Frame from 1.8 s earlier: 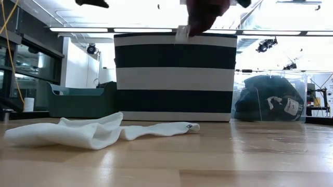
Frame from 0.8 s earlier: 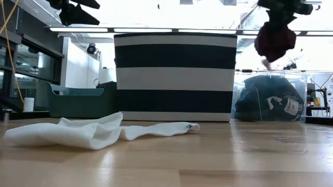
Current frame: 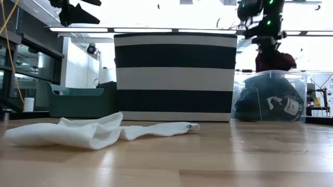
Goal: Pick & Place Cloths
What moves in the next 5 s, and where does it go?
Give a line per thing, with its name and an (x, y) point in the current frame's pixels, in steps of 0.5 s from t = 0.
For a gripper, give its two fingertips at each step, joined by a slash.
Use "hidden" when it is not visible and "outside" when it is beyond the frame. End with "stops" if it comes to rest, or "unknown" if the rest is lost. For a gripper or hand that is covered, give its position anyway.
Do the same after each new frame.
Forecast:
dark red cloth: (275, 65) (271, 81) (270, 86) (273, 85) stops
robot's left gripper: (100, 21)/(101, 3) (100, 22)/(101, 4) (100, 22)/(101, 4) (100, 23)/(100, 6) (97, 28)/(97, 11) (67, 49)/(60, 25) (16, 55)/(3, 22) outside outside (3, 85)/outside (4, 84)/outside
robot's right gripper: (266, 63)/(267, 63) (262, 85)/(262, 84) (261, 89)/(261, 88) (263, 74)/(263, 72) (260, 36)/(262, 43) (278, 3)/(274, 19) outside/(268, 1) outside/(267, 1) outside outside outside

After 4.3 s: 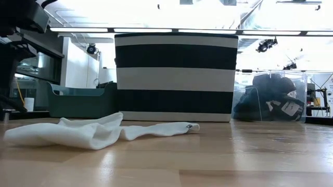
grey sock: hidden hidden hidden hidden hidden hidden hidden hidden (15, 90) (84, 65) (84, 74)
robot's left gripper: (2, 86)/outside (3, 84)/outside (2, 84)/outside (10, 84)/outside (16, 84)/outside outside outside outside (8, 89)/(8, 89) (86, 52)/(86, 52) (86, 67)/(86, 67)
robot's right gripper: outside outside outside/(241, 13) (275, 8)/(265, 32) (274, 24)/(263, 44) (269, 38)/(260, 55) stops

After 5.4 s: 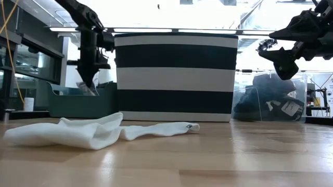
white sock: (97, 132) (97, 132) (97, 132) (97, 132) (97, 132) (97, 132) (97, 132) (97, 132) (97, 132) (99, 132) (110, 133)
robot's left gripper: (89, 87)/(89, 87) (87, 88)/(92, 88) (87, 76)/(95, 75) (100, 53)/(109, 51) (115, 35)/(123, 29) (125, 17)/(126, 5) (125, 15)/outside (80, 70)/(44, 58) (103, 64)/(58, 60) (118, 111)/(77, 115) (112, 149)/(81, 156)

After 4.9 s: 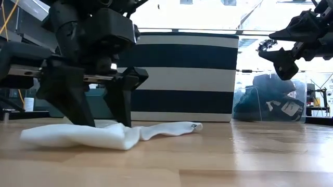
white sock: (106, 134) (126, 130) (126, 66) (123, 22) (111, 34) (98, 72) (96, 90) (94, 96) stops
robot's left gripper: (117, 142)/(81, 149) (100, 161)/(98, 162) (113, 57)/(113, 57) outside (108, 20)/(108, 20) (101, 67)/(101, 67) (102, 81)/(102, 81) (97, 91)/(98, 91) (94, 81)/(101, 78) (106, 53)/(109, 46) (103, 42)/(102, 33)

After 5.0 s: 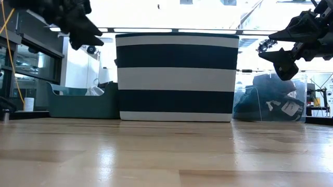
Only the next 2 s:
robot's left gripper: (103, 42)/(102, 33) (86, 52)/(79, 42) (84, 44)/(73, 33) (83, 45)/(71, 35) (83, 45)/(71, 36)

